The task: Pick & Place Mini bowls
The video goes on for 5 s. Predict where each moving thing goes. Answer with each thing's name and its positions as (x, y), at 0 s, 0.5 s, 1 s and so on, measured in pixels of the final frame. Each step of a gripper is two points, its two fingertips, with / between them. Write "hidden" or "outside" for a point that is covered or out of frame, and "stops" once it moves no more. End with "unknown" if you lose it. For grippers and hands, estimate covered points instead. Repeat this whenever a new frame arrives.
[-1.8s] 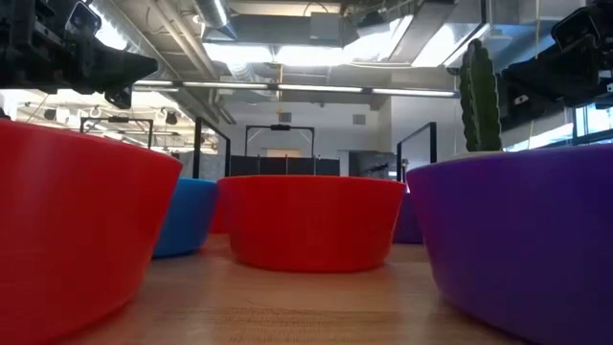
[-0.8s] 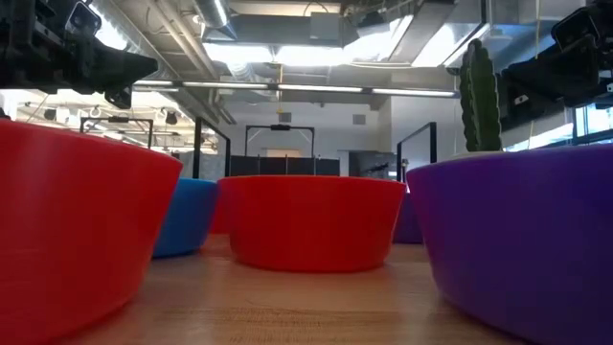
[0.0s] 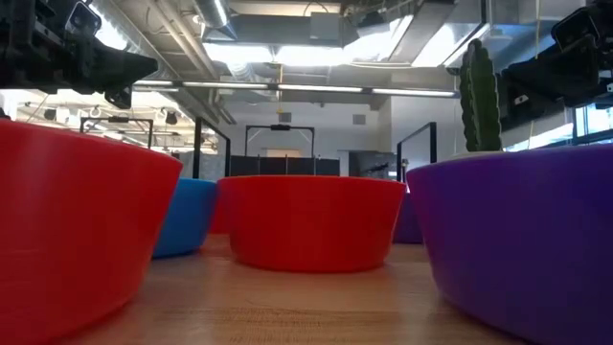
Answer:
robot's left gripper: (154, 66)/(154, 65) (154, 66)/(154, 66) (154, 66)/(154, 66) (154, 66)/(154, 66) (154, 66)/(154, 66) (154, 66)/(154, 65) (154, 66)/(154, 66) (156, 57)/(156, 56) (147, 44)/(147, 44) (160, 70)/(160, 70) (166, 29)/(166, 29)

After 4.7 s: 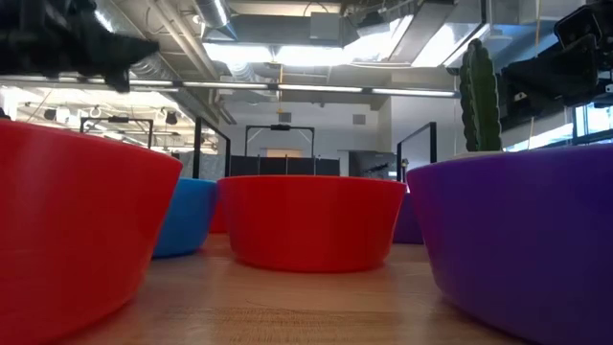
robot's left gripper: (156, 43)/(156, 43) (185, 50)/(185, 50) (157, 131)/(156, 130) (126, 151)/(119, 148) (116, 178)/(116, 179) (119, 183)/(116, 183) (117, 187)/(115, 187) (117, 201)/(112, 204) (122, 199)/(122, 199) (147, 144)/(147, 144) (180, 75)/(180, 74)

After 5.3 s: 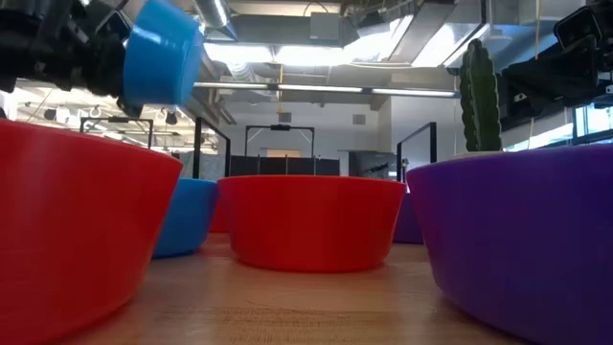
small blue bowl: (163, 53) (231, 22) (281, 78) (278, 144) (267, 169) (261, 176) (263, 178) (260, 180) (257, 181) stops
robot's left gripper: (173, 74)/(173, 74) (223, 25)/(223, 25) (280, 71)/(280, 71) (260, 148)/(260, 148) (262, 167)/(262, 167) (259, 170)/(259, 170) (261, 171)/(261, 171) (259, 175)/(259, 175) (254, 185)/(254, 184) (256, 158)/(259, 158) (235, 11)/(236, 5)

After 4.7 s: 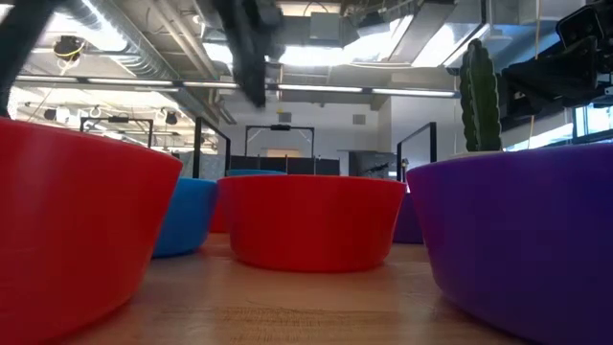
robot's left gripper: (257, 102)/(259, 99) (211, 4)/(210, 1) outside (150, 38)/(150, 38) (148, 14)/(148, 14) outside outside outside outside (149, 1)/(149, 1) (149, 2)/(149, 2)
robot's right gripper: (502, 60)/(497, 63) (502, 60)/(497, 64) (502, 60)/(497, 63) (503, 60)/(498, 63) (502, 60)/(497, 64) (502, 58)/(497, 60) (502, 42)/(497, 44) (503, 32)/(498, 35) (498, 37)/(497, 37) (487, 49)/(486, 50) (426, 51)/(426, 51)

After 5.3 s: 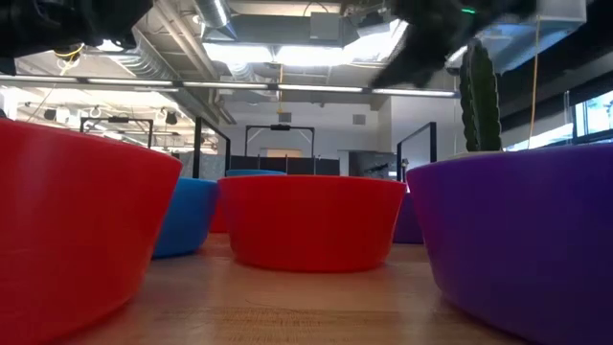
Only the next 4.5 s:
small red bowl: hidden hidden hidden hidden hidden hidden (303, 1) hidden hidden (480, 6)
robot's left gripper: (150, 3)/(149, 3) (150, 8)/(150, 8) (152, 10)/(152, 10) (155, 16)/(155, 15) stops
robot's right gripper: (356, 70)/(356, 70) (294, 135)/(293, 138) (281, 158)/(281, 164) (278, 188)/(278, 193) (276, 190)/(276, 191) (266, 157)/(266, 157) (272, 3)/(272, 3) outside outside outside

